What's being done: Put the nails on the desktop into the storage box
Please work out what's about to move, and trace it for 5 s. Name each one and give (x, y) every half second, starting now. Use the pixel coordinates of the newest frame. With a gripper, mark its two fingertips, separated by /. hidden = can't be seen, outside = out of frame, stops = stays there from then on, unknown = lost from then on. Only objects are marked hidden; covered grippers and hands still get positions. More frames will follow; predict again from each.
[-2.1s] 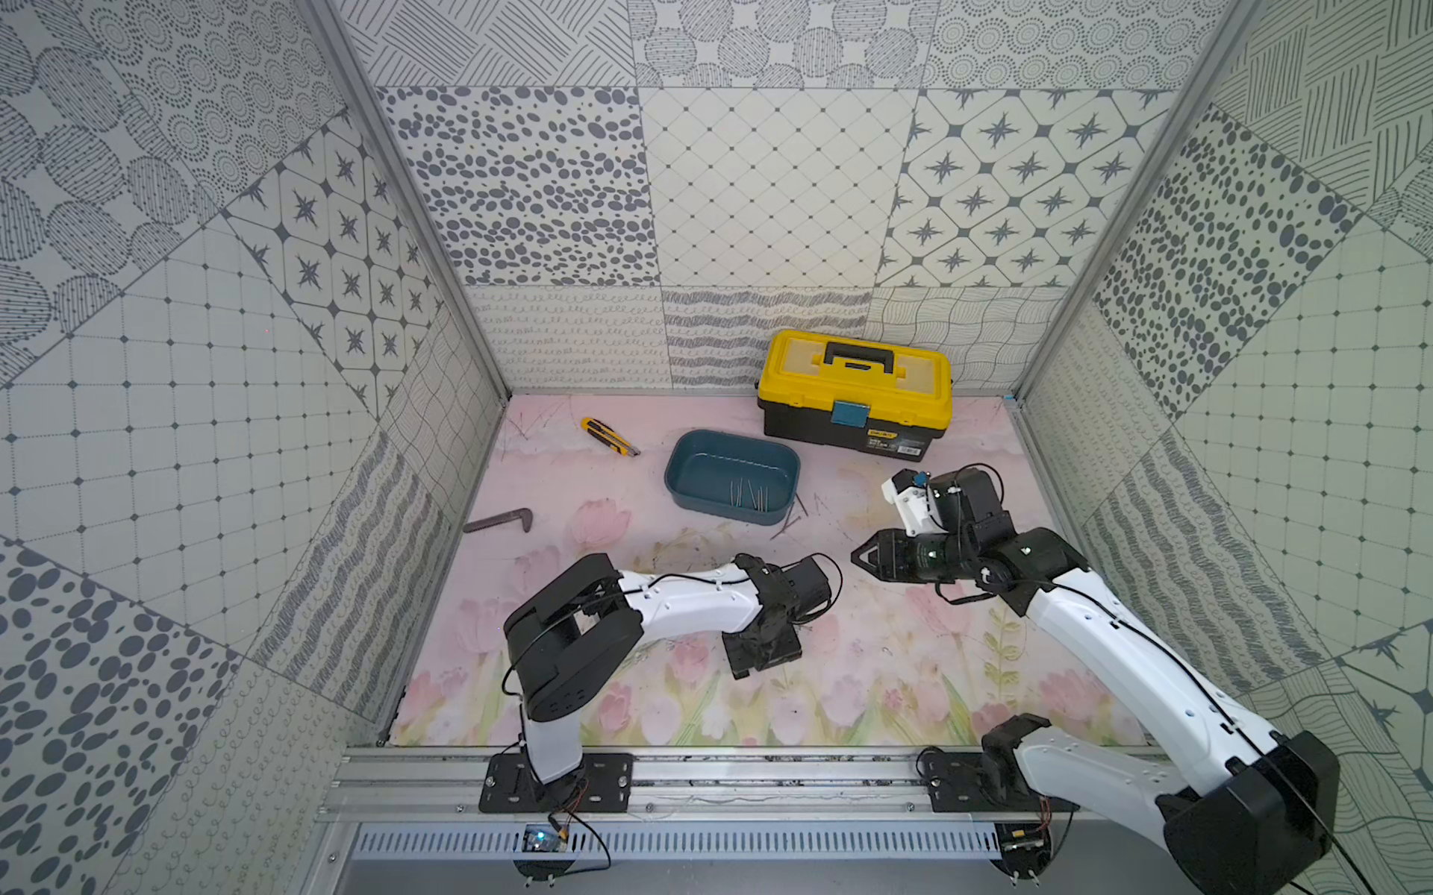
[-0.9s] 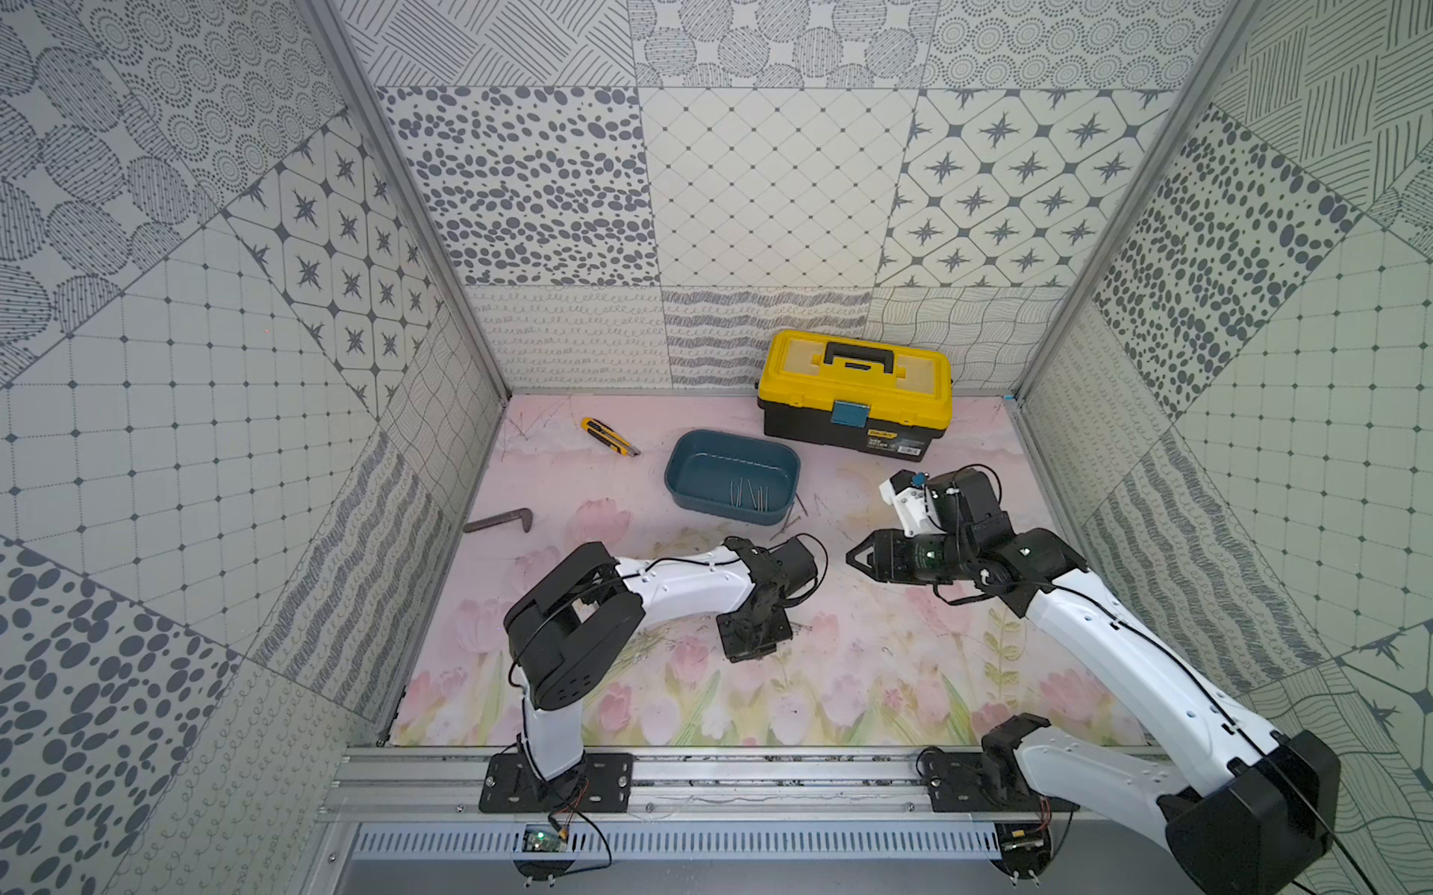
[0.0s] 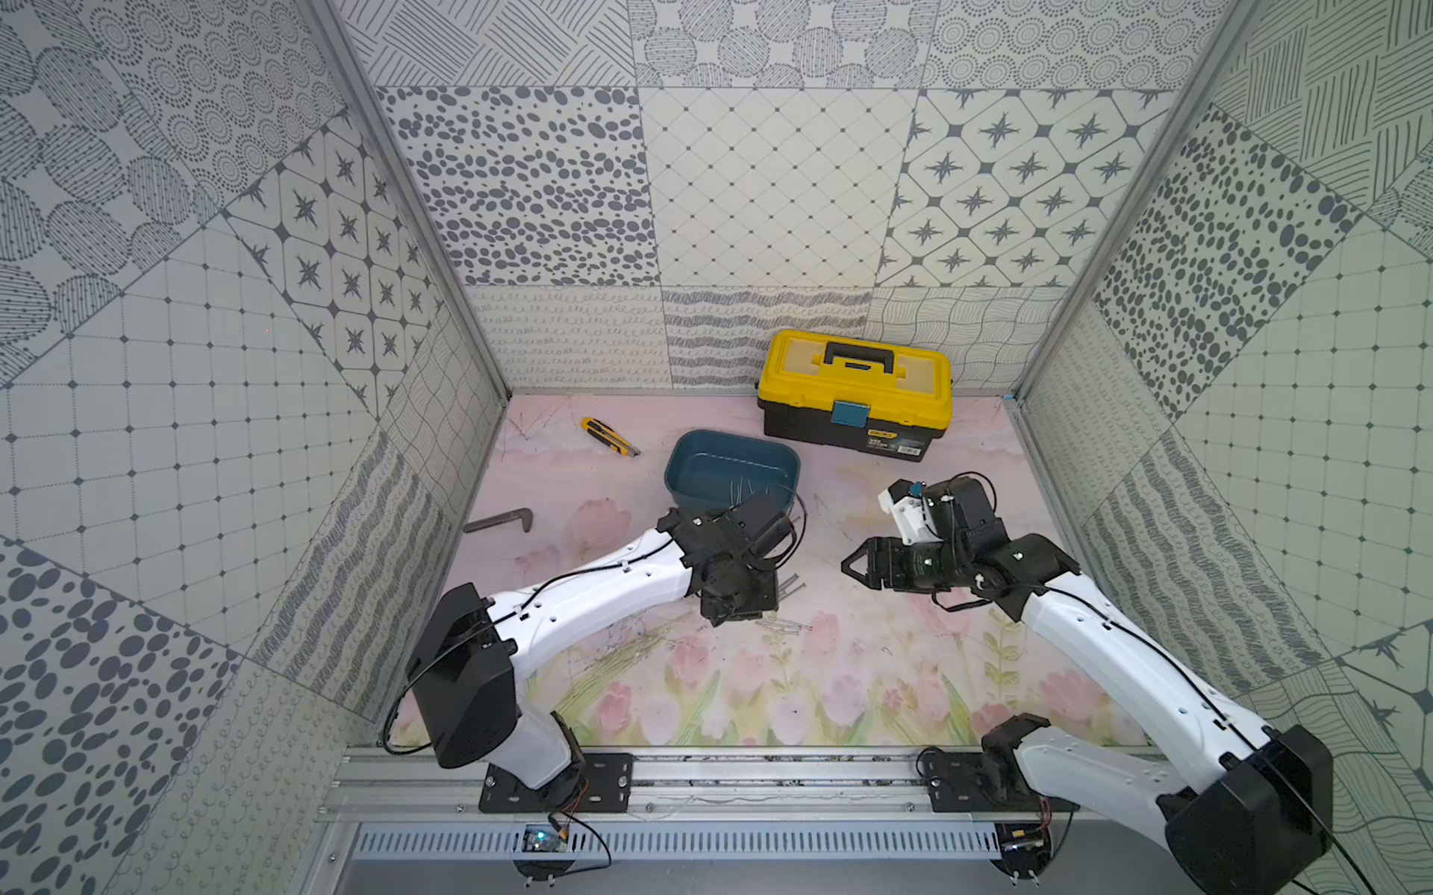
thin steel nail: (737, 620) (726, 541) (718, 489) (711, 482) (719, 488) stops
robot's left gripper: (760, 607)/(760, 607) (749, 527)/(750, 527) (728, 486)/(728, 486) (718, 476)/(719, 476) (718, 486)/(718, 487) (709, 491)/(722, 492) (709, 478)/(729, 477) (705, 500)/(729, 496) (694, 570)/(728, 563) (696, 630)/(734, 626) (670, 638)/(712, 628)
robot's right gripper: (842, 567)/(872, 571) (834, 569)/(873, 574) (830, 565)/(869, 566) (829, 553)/(869, 556) (831, 546)/(873, 553) (839, 542)/(884, 550) (854, 527)/(901, 533) (840, 517)/(883, 519) (809, 523)/(850, 524) (788, 581)/(823, 562) (782, 631)/(798, 613)

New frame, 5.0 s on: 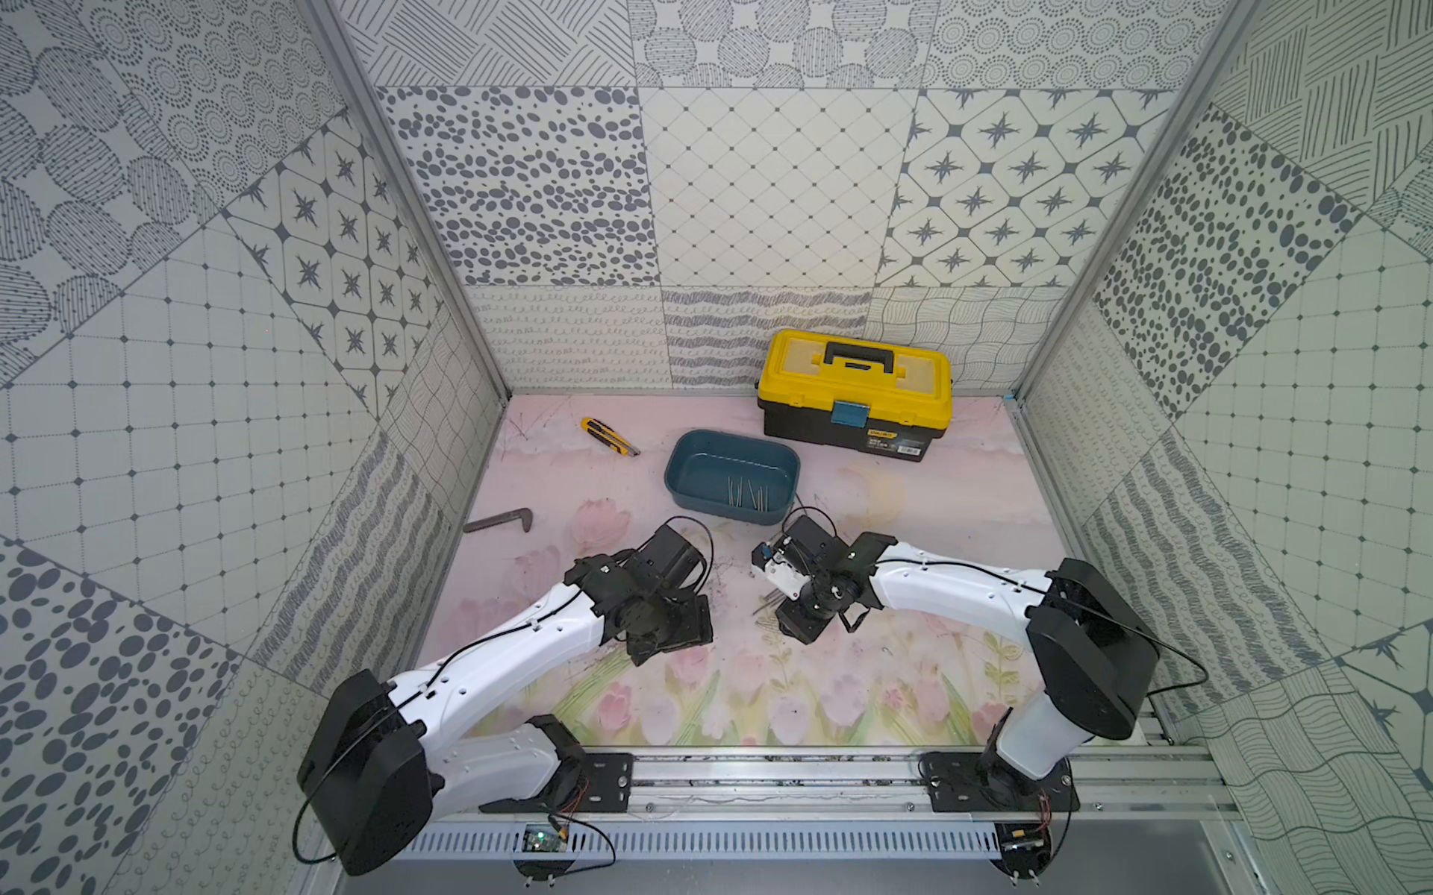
robot's left gripper: (670, 638)/(712, 628) (654, 648)/(697, 634) (643, 653)/(687, 637) (645, 655)/(688, 638) (657, 642)/(699, 623) (655, 642)/(696, 622) (650, 644)/(691, 622) (647, 650)/(688, 628) (647, 650)/(688, 628) (646, 651)/(687, 630) (670, 628)/(708, 604)
robot's right gripper: (782, 631)/(798, 613) (770, 645)/(781, 630) (772, 634)/(773, 633) (767, 631)/(769, 629) (772, 611)/(779, 605) (772, 653)/(778, 640) (774, 654)/(778, 640) (774, 650)/(778, 638) (782, 651)/(785, 640) (786, 654)/(786, 652) (793, 614)/(794, 613)

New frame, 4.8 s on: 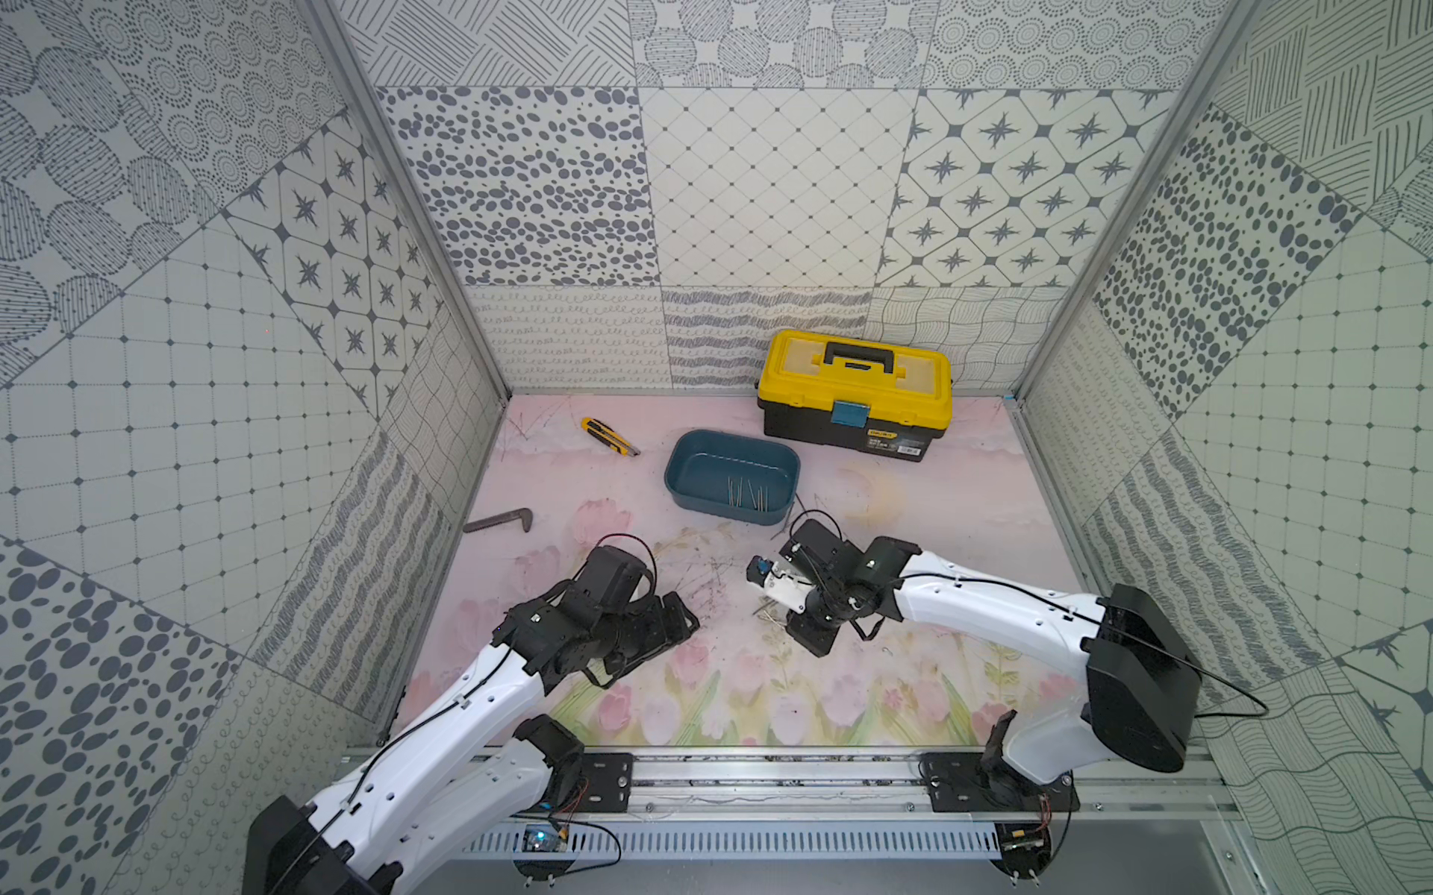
robot's left gripper: (655, 643)/(697, 620) (702, 595)/(732, 569) (767, 541)/(791, 521) (780, 540)/(795, 529) (781, 537)/(792, 531) (769, 542)/(788, 532) (705, 588)/(732, 571) (674, 641)/(704, 624) (702, 659)/(736, 654) (696, 659)/(731, 653) (687, 659)/(722, 651)
robot's right gripper: (790, 634)/(791, 632) (799, 580)/(800, 579) (789, 565)/(790, 565) (790, 552)/(791, 551) (786, 546)/(787, 546) (786, 546)/(787, 546) (767, 619)/(778, 603) (774, 646)/(785, 628) (800, 603)/(816, 594) (794, 623)/(807, 607) (789, 632)/(795, 623)

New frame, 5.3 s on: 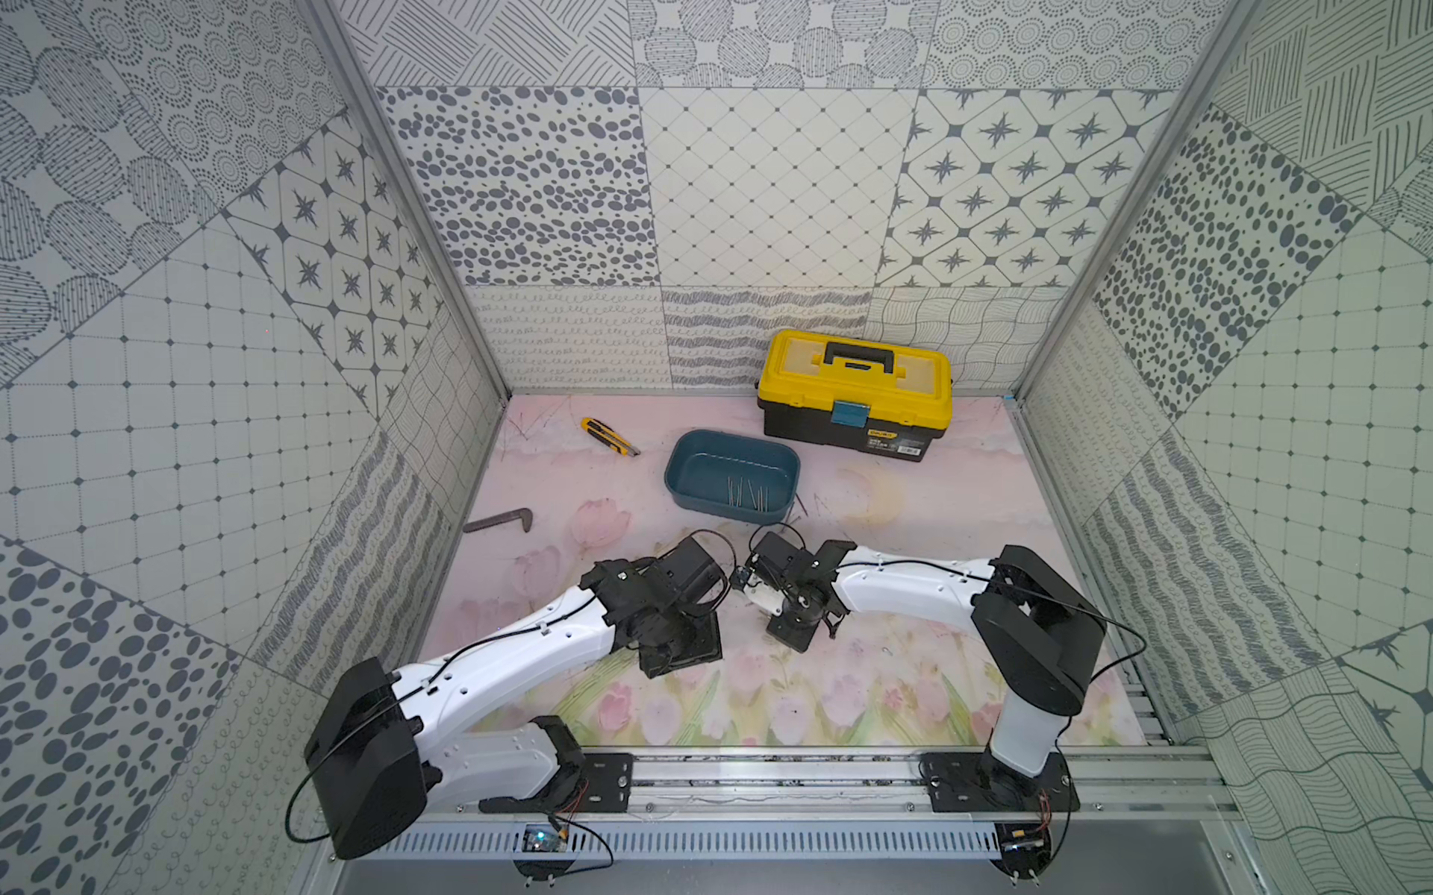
thin steel nail: hidden (799, 604) (792, 535) (786, 512) (780, 501) (775, 490) (768, 473) (765, 486) stops
thin steel nail: hidden (777, 588) (777, 588) (782, 596) (788, 606) (795, 615) (795, 615) (795, 615) (795, 615) (795, 615) hidden
robot's left gripper: (687, 656)/(722, 647) (700, 636)/(731, 623) (732, 567)/(753, 549) (767, 486)/(779, 469) (768, 490)/(780, 476) (716, 517)/(736, 501) (689, 552)/(714, 535) (687, 561)/(713, 544) (731, 585)/(763, 582) (798, 605)/(825, 622) (793, 607)/(811, 629)
robot's right gripper: (786, 630)/(787, 628) (790, 594)/(792, 592) (799, 536)/(801, 536) (778, 515)/(778, 515) (781, 512)/(782, 513) (768, 493)/(770, 493) (762, 468)/(763, 469) (763, 472)/(777, 477) (816, 499)/(832, 498) (869, 514)/(890, 515) (877, 523)/(901, 525)

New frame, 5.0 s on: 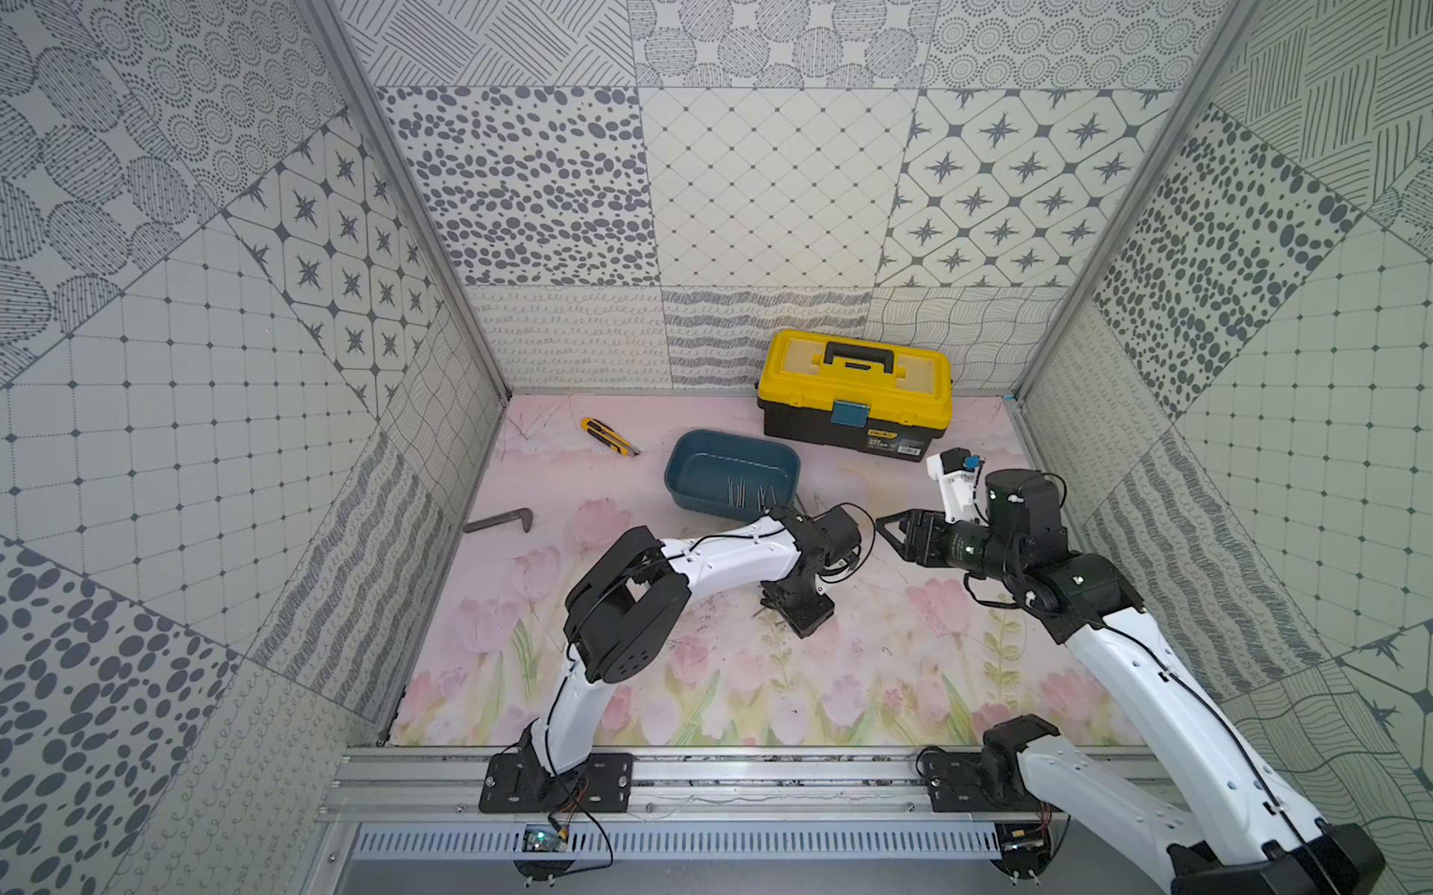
thin steel nail: hidden hidden hidden hidden (768, 571) (768, 548) (771, 507) (777, 488) (781, 484) (773, 468) (757, 450)
robot's left gripper: (793, 607)/(811, 629) (783, 610)/(793, 629) (780, 618)/(782, 624) (779, 621)/(779, 621) (779, 583)/(779, 583) (768, 550)/(768, 550) (772, 520)/(772, 520) (780, 510)/(780, 510) (780, 505)/(780, 505) (736, 493)/(762, 479) (683, 516)/(718, 497)
robot's right gripper: (877, 523)/(901, 525) (874, 525)/(899, 528) (874, 525)/(901, 528) (866, 518)/(907, 524) (870, 484)/(911, 492) (845, 462)/(874, 480) (802, 467)/(814, 481) (769, 480)/(777, 492) (767, 475)/(768, 476) (765, 458)/(766, 460) (752, 438)/(754, 439)

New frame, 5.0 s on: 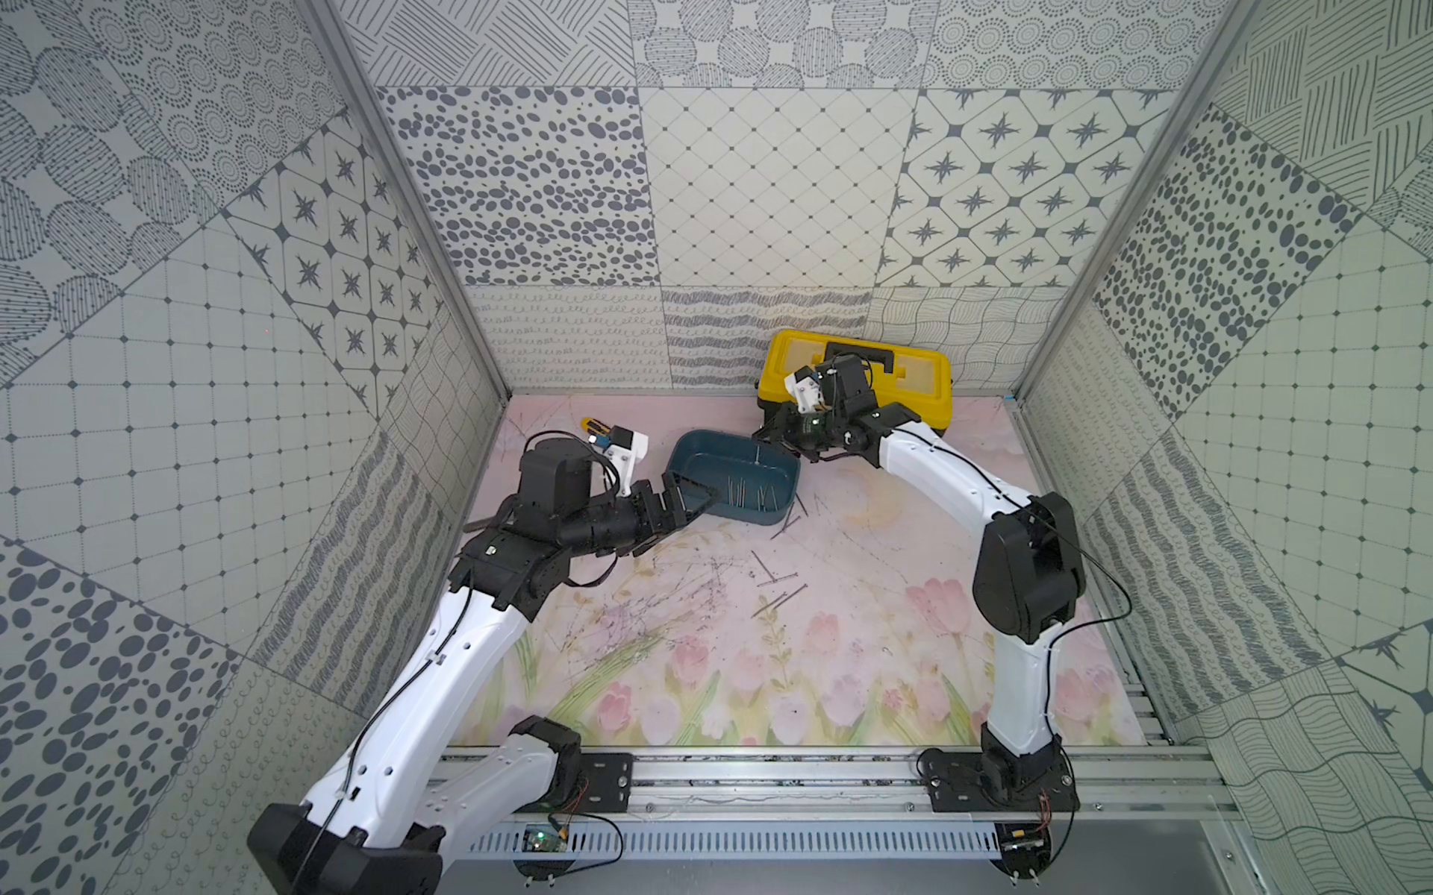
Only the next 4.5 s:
thin steel nail: (757, 450) (762, 462) (767, 474) (771, 489) stops
robot's left gripper: (683, 516)/(718, 497) (664, 544)/(704, 528) (661, 555)/(703, 541) (663, 569)/(705, 556) (692, 590)/(738, 592) (679, 594)/(728, 600) (672, 599)/(721, 612) (671, 600)/(719, 619) stops
robot's right gripper: (752, 438)/(754, 439) (763, 457)/(765, 458) (763, 469)/(770, 471) (774, 466)/(785, 469) (800, 491)/(820, 487) (811, 580)/(811, 545) (814, 596)/(801, 563) (808, 609)/(796, 585) stops

